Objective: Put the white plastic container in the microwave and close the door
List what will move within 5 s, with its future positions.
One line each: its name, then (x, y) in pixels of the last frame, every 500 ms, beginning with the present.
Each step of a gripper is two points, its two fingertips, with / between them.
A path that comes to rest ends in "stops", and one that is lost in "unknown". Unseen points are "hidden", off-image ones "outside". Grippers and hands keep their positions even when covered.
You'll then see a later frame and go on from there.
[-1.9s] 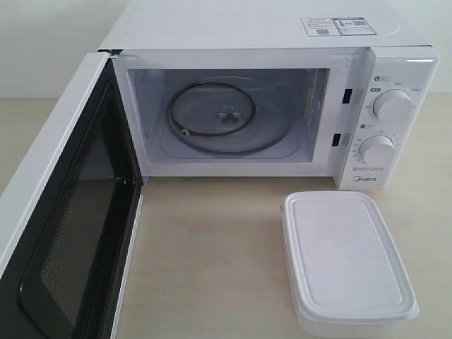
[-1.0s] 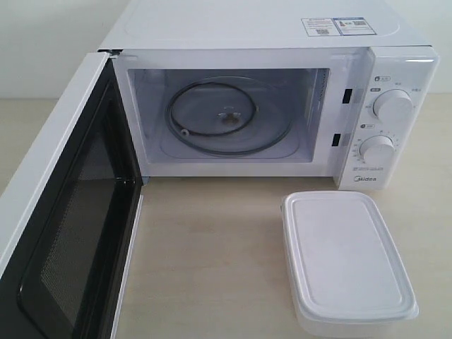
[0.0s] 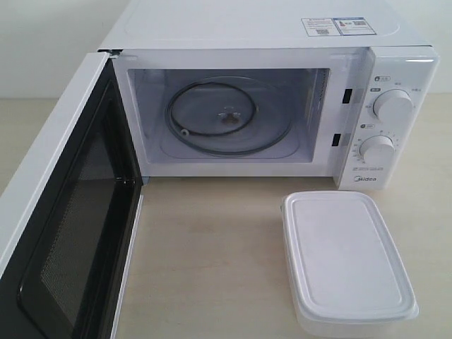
white plastic container: (346, 263) (346, 263) (346, 263) (346, 263) (346, 263) (346, 263) (346, 263) (336, 264) (313, 268) (279, 270) (261, 270)
robot's right gripper: outside outside outside outside outside outside (431, 197)/(431, 197) (412, 217)/(412, 217) (361, 251)/(361, 251) (333, 265)/(333, 265) (329, 269)/(329, 269)

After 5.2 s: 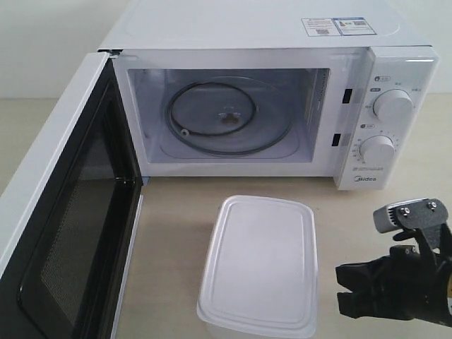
white plastic container: (259, 270) (259, 270) (259, 270) (259, 270) (255, 269) (253, 268) (253, 268) (253, 268) (253, 268) (246, 263) (239, 238)
robot's right gripper: (337, 274)/(338, 274) (342, 262)/(342, 262) (325, 277)/(325, 277) (328, 286)/(337, 299) (316, 284)/(329, 296) (296, 269)/(309, 280) (295, 264)/(308, 276) (291, 259)/(305, 272) (294, 260)/(305, 270) (293, 257)/(297, 262) (287, 234)/(291, 238)

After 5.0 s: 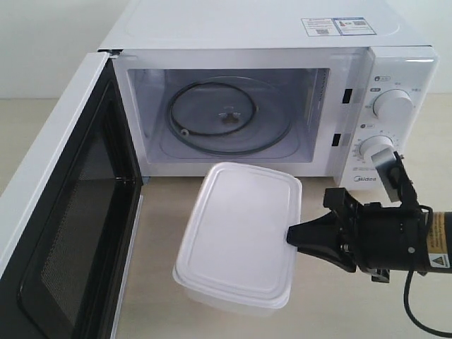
white plastic container: (239, 238) (228, 208) (234, 169) (237, 128) (229, 128) (242, 114) (239, 108) (236, 111) (239, 115) stops
robot's right gripper: (287, 234)/(291, 238) (264, 213)/(267, 218) (266, 187)/(269, 193) (254, 138)/(257, 144) (242, 141)/(245, 147) (254, 125)/(255, 132) (252, 111)/(253, 118) (243, 99)/(251, 130) (232, 109)/(237, 123) (214, 154)/(215, 155) (213, 156)/(213, 156)

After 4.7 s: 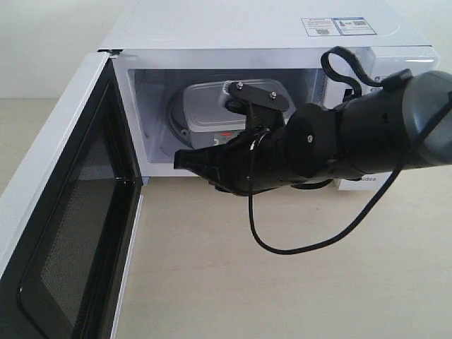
robot's right gripper: (211, 176)/(211, 176) (216, 153)/(216, 153) (215, 134)/(215, 134) (205, 138)/(205, 138) (215, 155)/(215, 155) (293, 191)/(293, 191) (435, 168)/(436, 168) outside outside outside outside

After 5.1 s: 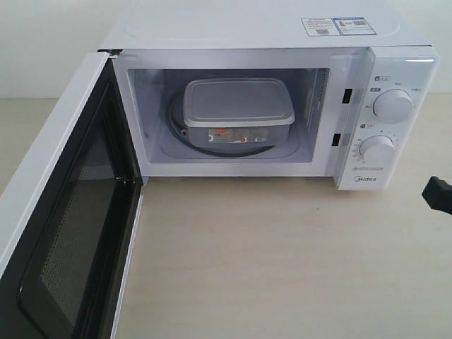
microwave door: (71, 219) (71, 219) (71, 219) (85, 219) (121, 221) (157, 222) (211, 191) (230, 159) (232, 152) (232, 145) (233, 133)
robot's left gripper: outside outside outside outside (47, 213)/(49, 214) (127, 203)/(130, 204) (183, 156)/(186, 157) (177, 142)/(180, 142) (86, 168)/(89, 170) outside outside
robot's right gripper: outside outside outside outside outside outside (386, 119)/(386, 119) (278, 125)/(278, 125) (277, 126)/(277, 126) (267, 125)/(268, 125) (295, 110)/(295, 110)

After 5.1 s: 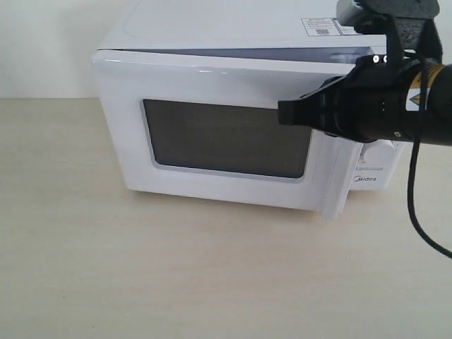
microwave door: (232, 131) (232, 129) (232, 126) (232, 124) (232, 124) (232, 122) stops
robot's right gripper: (303, 104)/(303, 104) (319, 91)/(319, 91) (308, 83)/(309, 83) (327, 86)/(327, 86) (327, 86)/(327, 86) (326, 81)/(326, 81) (322, 92)/(322, 92) (330, 84)/(330, 84) (306, 108)/(306, 108) (447, 172)/(447, 172) outside

